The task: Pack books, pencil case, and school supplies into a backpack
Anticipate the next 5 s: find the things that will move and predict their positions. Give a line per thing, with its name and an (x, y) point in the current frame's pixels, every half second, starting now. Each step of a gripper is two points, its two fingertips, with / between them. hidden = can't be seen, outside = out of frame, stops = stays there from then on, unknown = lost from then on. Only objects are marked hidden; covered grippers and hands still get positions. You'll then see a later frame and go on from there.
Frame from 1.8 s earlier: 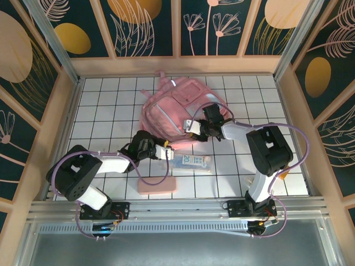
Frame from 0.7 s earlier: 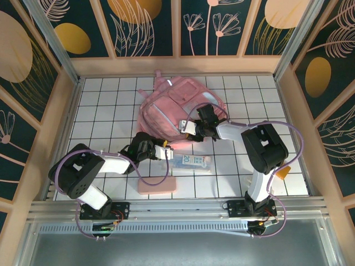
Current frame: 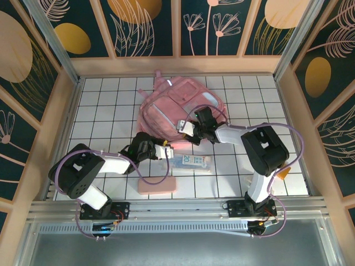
robot's left gripper: (167, 143)/(167, 143) (177, 135)/(179, 140) (172, 123)/(173, 133) (173, 126)/(173, 135) (175, 130)/(174, 136) (176, 128)/(175, 132) (175, 126)/(175, 126) (174, 126)/(174, 126) (175, 126)/(175, 126) (174, 124)/(174, 124) (175, 122)/(175, 122)
robot's right gripper: (183, 132)/(183, 132) (194, 119)/(194, 119) (197, 120)/(197, 120) (197, 119)/(197, 119) (197, 120)/(197, 120) (196, 120)/(196, 120) (201, 119)/(206, 110) (216, 127)/(221, 121) (212, 124)/(216, 119) (212, 122)/(212, 122) (192, 132)/(192, 132)

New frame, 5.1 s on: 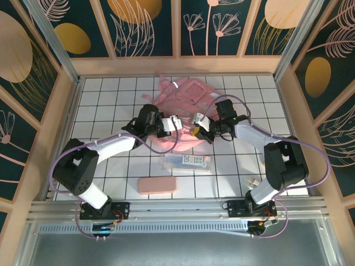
pink backpack: (187, 112) (189, 112) (191, 115) (191, 117) (192, 117) (192, 118) (192, 117) (192, 119) stops
robot's left gripper: (176, 121)/(176, 121) (175, 122)/(175, 123) (178, 130)/(178, 130) (184, 131)/(184, 131) (182, 128)/(183, 137) (170, 128)/(170, 135) (172, 128)/(172, 128) (172, 129)/(172, 129) (173, 131)/(173, 131) stops
robot's right gripper: (191, 132)/(191, 132) (186, 136)/(186, 136) (192, 137)/(192, 137) (189, 136)/(189, 136) (189, 134)/(189, 134) (193, 134)/(193, 134) (193, 133)/(193, 133) (191, 136)/(191, 136) (191, 143)/(191, 142) (189, 148)/(191, 145) (190, 145)/(193, 143)

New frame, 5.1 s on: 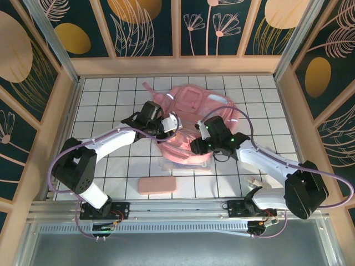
pink backpack: (192, 122) (190, 122) (185, 121) (189, 118) (187, 120) (187, 120) (190, 117) (173, 117) (178, 115) (190, 115) (199, 117)
robot's left gripper: (176, 132)/(176, 132) (176, 133)/(176, 134) (177, 132)/(177, 132) (188, 130)/(188, 130) (182, 131)/(185, 140) (171, 133)/(172, 140) (177, 128)/(177, 128) (185, 129)/(185, 129) (192, 129)/(192, 129) (189, 128)/(189, 129) (185, 125)/(185, 125)
robot's right gripper: (190, 144)/(194, 142) (191, 142)/(196, 141) (192, 134)/(192, 134) (195, 126)/(195, 126) (190, 130)/(190, 130) (191, 130)/(191, 130) (196, 125)/(196, 125) (193, 118)/(193, 118) (205, 119)/(205, 119) (206, 124)/(206, 124) (198, 137)/(198, 137)

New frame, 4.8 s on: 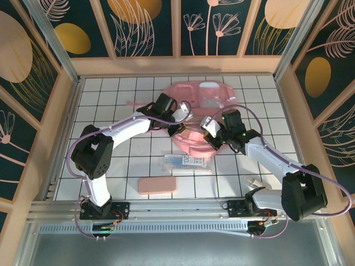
pink backpack: (198, 116) (201, 118) (189, 119) (167, 119) (164, 120) (164, 120) (164, 120) (164, 119) (166, 117) stops
robot's left gripper: (185, 127)/(185, 127) (182, 124)/(182, 124) (176, 127)/(176, 127) (177, 126)/(179, 133) (167, 134)/(168, 142) (163, 142)/(164, 147) (163, 139)/(164, 145) (167, 132)/(167, 132) (169, 133)/(169, 134) (169, 129)/(169, 130) (173, 126)/(173, 126)
robot's right gripper: (203, 133)/(203, 133) (196, 137)/(196, 137) (195, 126)/(195, 126) (191, 119)/(191, 119) (191, 119)/(191, 119) (192, 117)/(192, 117) (192, 118)/(192, 118) (188, 121)/(188, 121) (186, 123)/(186, 123) (189, 119)/(189, 119) (184, 126)/(184, 126)

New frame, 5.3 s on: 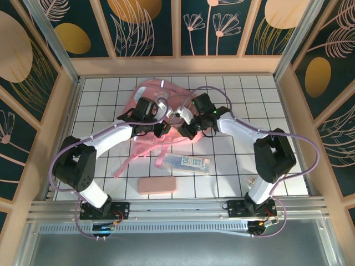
robot's left gripper: (171, 127)/(171, 127) (177, 123)/(177, 123) (177, 125)/(177, 125) (177, 126)/(177, 127) (172, 129)/(175, 136) (164, 126)/(171, 130) (170, 127)/(174, 131) (165, 126)/(171, 133) (167, 126)/(171, 130) (170, 125)/(172, 128) (171, 125)/(171, 125)
robot's right gripper: (176, 130)/(176, 130) (176, 127)/(186, 119) (196, 105)/(204, 109) (185, 111)/(186, 112) (178, 110)/(178, 110) (175, 106)/(175, 106) (174, 106)/(174, 106) (173, 106)/(173, 106) stops

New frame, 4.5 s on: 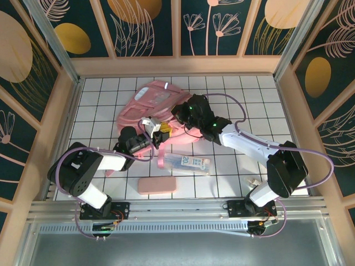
pink backpack: (159, 115) (162, 115) (165, 115) (168, 115) stops
robot's left gripper: (170, 125)/(172, 128) (171, 125)/(171, 125) (154, 126)/(154, 126) (145, 122)/(151, 126) (159, 103)/(169, 121) (167, 101)/(176, 116) (171, 103)/(172, 105) (163, 92)/(164, 94) (161, 94)/(163, 95) (160, 96)/(162, 98) (161, 97)/(162, 99)
robot's right gripper: (171, 108)/(171, 108) (173, 108)/(173, 108) (179, 105)/(179, 105) (180, 104)/(181, 104) (176, 101)/(176, 101) (173, 103)/(173, 103) (181, 110)/(191, 116) (201, 143)/(216, 151) (172, 169)/(189, 163) (162, 193)/(161, 172) (163, 191)/(161, 174)

